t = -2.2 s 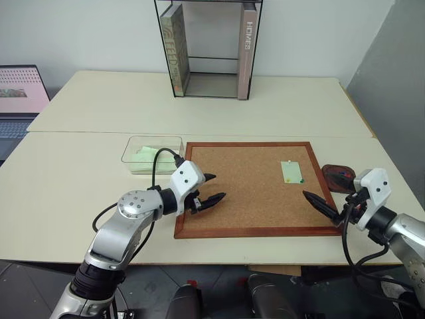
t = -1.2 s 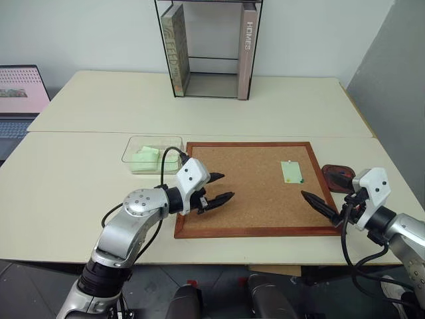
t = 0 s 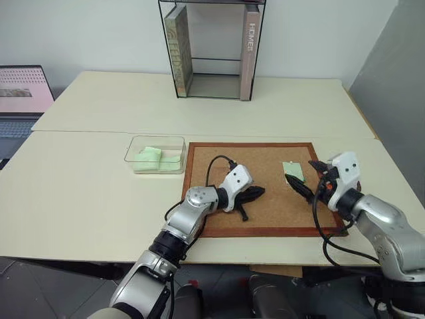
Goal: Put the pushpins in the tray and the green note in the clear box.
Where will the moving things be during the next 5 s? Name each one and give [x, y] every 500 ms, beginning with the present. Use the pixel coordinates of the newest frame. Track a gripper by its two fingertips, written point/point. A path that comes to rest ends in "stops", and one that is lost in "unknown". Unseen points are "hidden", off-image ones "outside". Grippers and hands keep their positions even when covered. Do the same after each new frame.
right gripper: [285, 174]/[308, 161] [284, 166]/[300, 159] [286, 162]/[293, 159] [288, 156]/[290, 155] [308, 156]/[310, 155] [338, 171]/[340, 169] [335, 176]/[341, 171] [328, 165]/[346, 161] [316, 170]/[332, 167] [303, 180]/[313, 176] [302, 176]/[306, 175]

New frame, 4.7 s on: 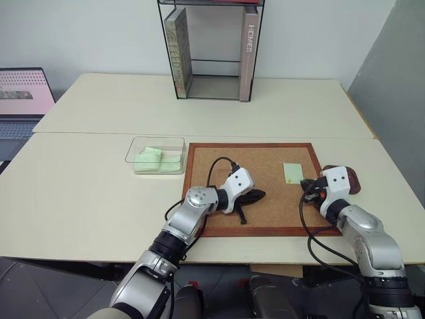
green paper note: [293, 173] [294, 173] [294, 173] [294, 173] [294, 173] [294, 173] [295, 173] [295, 173] [296, 170] [298, 157] [295, 158]
left gripper: [264, 191]/[266, 193] [265, 192]/[266, 194] [265, 192]/[266, 194] [265, 192]/[266, 194] [265, 192]/[267, 194] [266, 192]/[267, 194] [266, 191]/[267, 193] [267, 191]/[268, 193] [267, 191]/[269, 193] [267, 181]/[269, 186] [267, 151]/[272, 166]
right gripper: [300, 181]/[305, 179] [303, 173]/[307, 171] [315, 165]/[317, 163] [335, 178]/[337, 176] [335, 179]/[344, 174] [301, 178]/[319, 170] [287, 177]/[301, 170] [286, 177]/[292, 174] [288, 174]/[290, 172] [291, 159]/[293, 157] [288, 161]/[290, 159]

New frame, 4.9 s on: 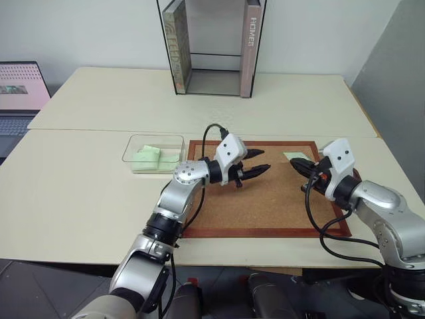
green paper note: [297, 158] [285, 159] [275, 158] [274, 161] [274, 164] [273, 162] [272, 160] [272, 159] [272, 157] [263, 140] [201, 128]
left gripper: [265, 152]/[271, 165] [274, 149]/[277, 168] [281, 148]/[282, 170] [280, 156]/[281, 168] [278, 163]/[280, 166] [275, 163]/[276, 165] [275, 160]/[277, 162] [276, 159]/[277, 161] [275, 157]/[277, 159] [264, 141]/[266, 143] [201, 131]/[204, 133]
right gripper: [290, 161]/[292, 159] [280, 162]/[282, 160] [272, 161]/[273, 159] [272, 159]/[273, 158] [272, 158]/[273, 156] [319, 159]/[320, 157] [339, 175]/[341, 173] [333, 180]/[342, 173] [336, 175]/[350, 169] [313, 164]/[332, 151] [260, 165]/[277, 143]

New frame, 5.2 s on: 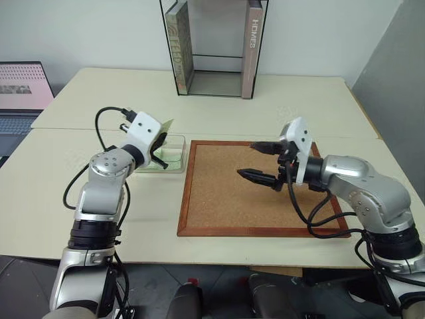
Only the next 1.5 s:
green paper note: [164, 128] [161, 145] [164, 156] hidden
left gripper: [164, 131]/[167, 133] [159, 138]/[164, 142] [147, 138]/[169, 143] [183, 141]/[200, 154]
right gripper: [236, 171]/[250, 146] [233, 178]/[245, 152] [230, 177]/[242, 151] [263, 182]/[280, 160]

